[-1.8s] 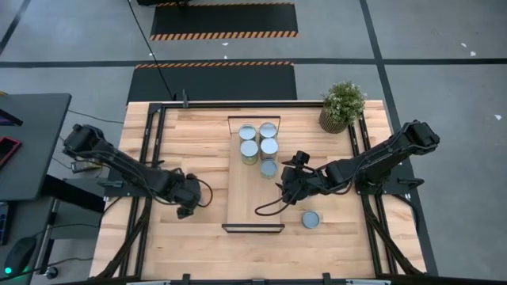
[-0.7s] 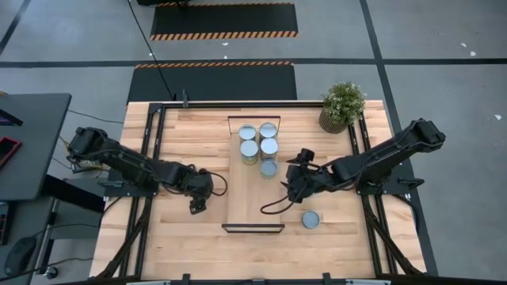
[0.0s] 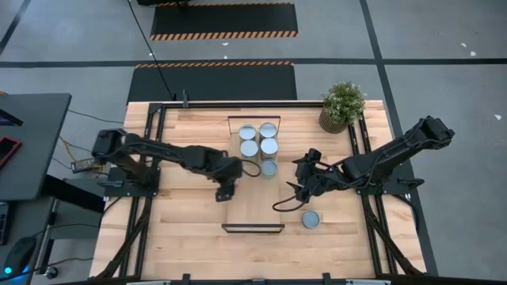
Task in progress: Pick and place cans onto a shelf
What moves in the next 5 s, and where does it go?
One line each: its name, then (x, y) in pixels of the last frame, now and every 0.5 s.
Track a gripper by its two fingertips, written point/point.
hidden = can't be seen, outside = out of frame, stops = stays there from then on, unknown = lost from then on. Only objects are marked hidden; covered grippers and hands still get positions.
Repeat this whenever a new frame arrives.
can with reddish label: hidden hidden hidden hidden hidden (243, 179) (249, 176) (251, 173) stops
robot's left gripper: (230, 173)/(231, 188) (242, 176)/(241, 191) (241, 173)/(241, 193) (246, 170)/(244, 191) (242, 172)/(240, 193) (232, 163)/(234, 183) (236, 156)/(241, 175) (243, 166)/(247, 186) (244, 159)/(250, 177) (246, 165)/(250, 185) (233, 158)/(238, 179)
robot's right gripper: (287, 182)/(293, 162) (286, 182)/(292, 162) (285, 183)/(291, 163) (285, 183)/(291, 163) (285, 183)/(290, 163) (284, 183)/(289, 164) (284, 186)/(289, 166) (283, 187)/(288, 168) (283, 187)/(288, 168) (287, 192)/(290, 172) (299, 198)/(302, 179)

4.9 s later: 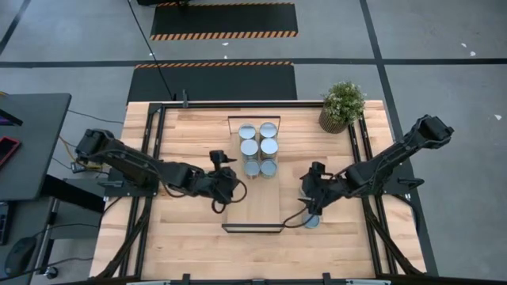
silver-topped can: (309, 188) (309, 188) (309, 188) (309, 188) (305, 188) (298, 186) (283, 187) (271, 186) stops
robot's left gripper: (237, 160)/(240, 181) (229, 155)/(233, 177) (225, 158)/(229, 179) stops
robot's right gripper: (298, 199)/(300, 179) (302, 196)/(306, 176) (313, 197)/(316, 178) (313, 199)/(317, 181) (304, 196)/(307, 179) (295, 195)/(297, 179) (280, 195)/(280, 180) (266, 194)/(268, 179) (266, 190)/(270, 172) stops

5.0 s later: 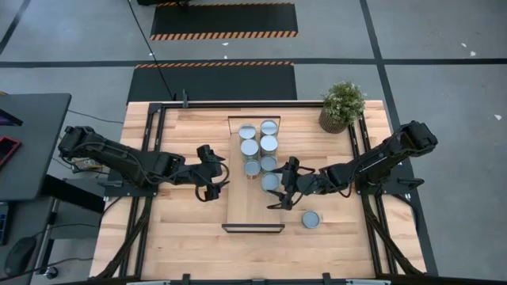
can with teal label: (311, 219) (311, 219) (311, 219) (311, 219) (310, 218) (301, 215) (286, 210) (276, 208) stops
robot's right gripper: (267, 190)/(271, 172) (288, 201)/(287, 182) (304, 226)/(299, 208) (309, 231)/(303, 213) (310, 227)/(305, 209) (305, 219)/(302, 204) (279, 215)/(279, 198) (272, 216)/(272, 198) (270, 219)/(270, 200) (269, 219)/(269, 199) (270, 215)/(270, 194)

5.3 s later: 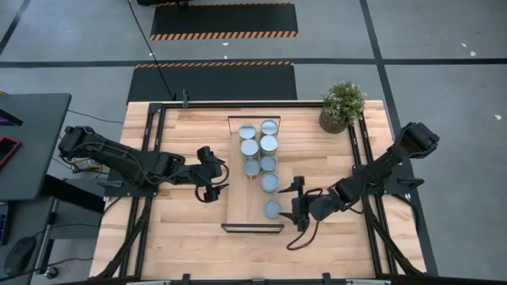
robot's left gripper: (225, 163)/(229, 184) (225, 163)/(229, 184) (225, 163)/(229, 184) (225, 163)/(229, 184) (225, 164)/(229, 186) (221, 159)/(223, 182) (209, 143)/(212, 164) (199, 140)/(204, 160) (195, 141)/(199, 161) (189, 133)/(198, 151) (190, 133)/(198, 152)
robot's right gripper: (278, 213)/(277, 192) (286, 211)/(286, 192) (285, 205)/(286, 187) (282, 207)/(284, 189) (280, 205)/(283, 186) (290, 193)/(292, 174) (293, 177)/(294, 157) (303, 160)/(306, 141) (314, 145)/(321, 128) (319, 135)/(327, 121) (322, 130)/(331, 117)

